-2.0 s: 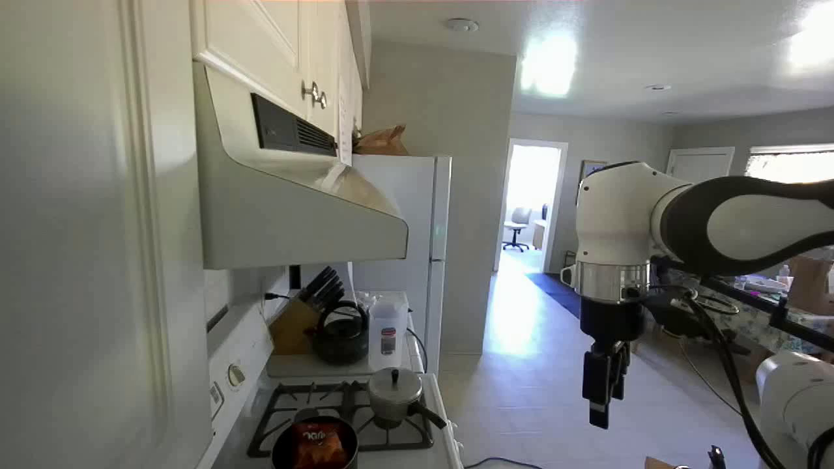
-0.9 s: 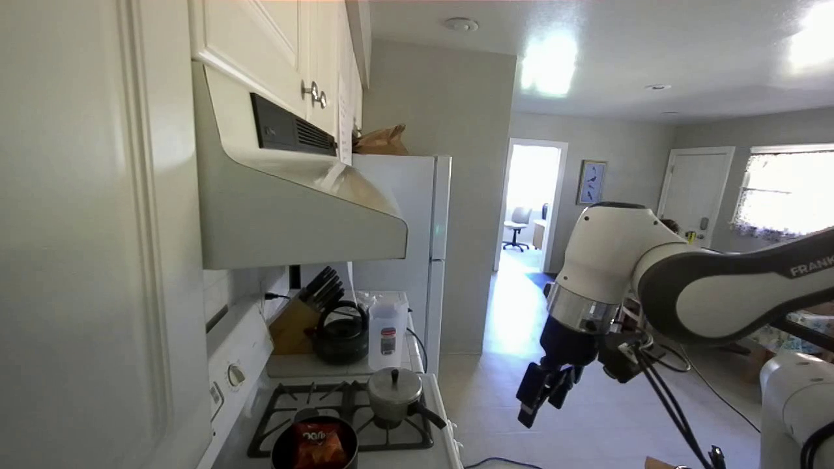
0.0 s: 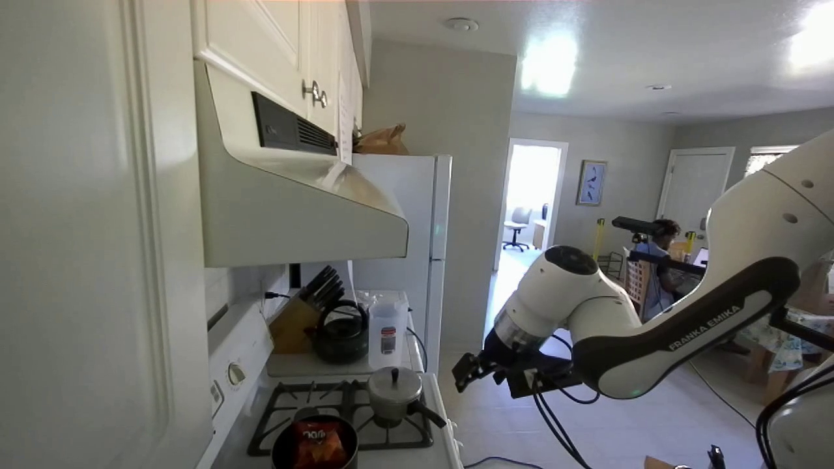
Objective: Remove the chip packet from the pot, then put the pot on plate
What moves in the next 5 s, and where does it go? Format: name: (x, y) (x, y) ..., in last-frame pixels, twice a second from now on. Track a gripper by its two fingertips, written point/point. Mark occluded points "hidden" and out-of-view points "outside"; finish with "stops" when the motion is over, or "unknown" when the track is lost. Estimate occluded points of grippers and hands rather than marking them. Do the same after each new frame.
gripper: (494, 380)/(459, 387) (493, 382)/(458, 389) (447, 366)/(421, 380) (400, 389)/(381, 412) (360, 413)/(343, 442) (316, 431)/(301, 463) (292, 428)/(284, 440) (295, 421)/(292, 425) (322, 391)/(308, 411) (357, 403)/(342, 436) (353, 427)/(337, 460)

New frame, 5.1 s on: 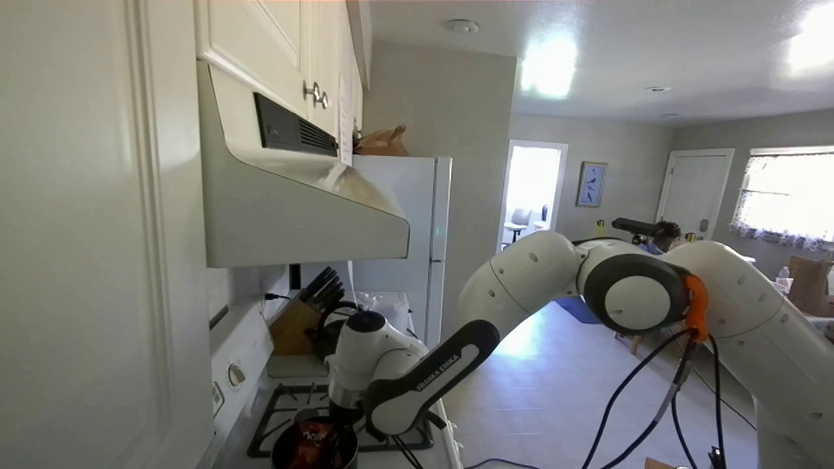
red chip packet: (317, 446) (317, 446) (315, 447) (312, 435) (316, 388) (339, 351) (347, 361) (341, 387) (337, 408) stops
gripper: (347, 429)/(329, 462) (323, 431)/(309, 454) (320, 439)/(316, 444) (315, 433)/(315, 433) (313, 371)/(313, 371) (345, 336)/(345, 336) (351, 360)/(351, 360) (340, 369)/(340, 370) (340, 368)/(324, 372) (336, 378)/(305, 392) (370, 381)/(343, 401)

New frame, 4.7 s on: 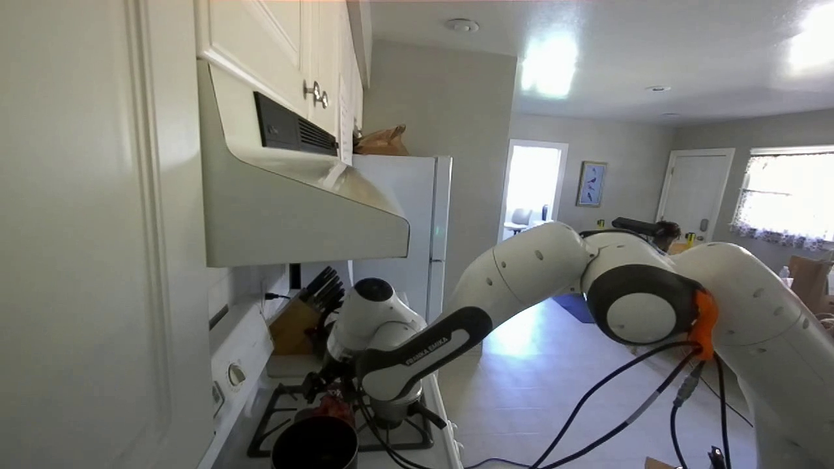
black pot: (315, 452) (315, 452) (315, 452) (315, 452) (315, 451) (314, 450) (319, 448) (335, 438) (362, 436) (388, 447) (392, 457)
gripper: (342, 381)/(311, 397) (380, 386)/(353, 407) (376, 409)/(349, 431) (370, 428)/(349, 445) (357, 433)/(351, 438) (349, 428)/(348, 429) (355, 430)/(354, 430) (366, 427)/(365, 428) (395, 396)/(394, 397) (410, 418)/(409, 419) (411, 429)/(410, 430)

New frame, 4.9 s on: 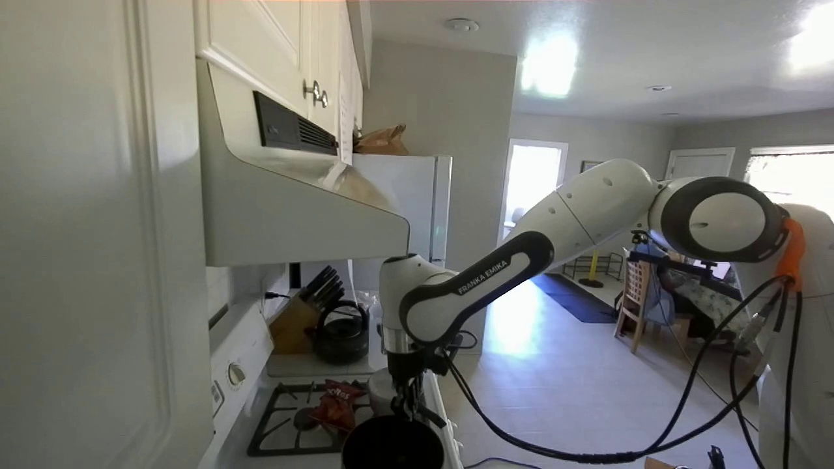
gripper: (412, 425)/(411, 427) (397, 460)/(397, 462) outside outside outside outside outside outside outside (427, 449)/outside (436, 431)/(425, 461)

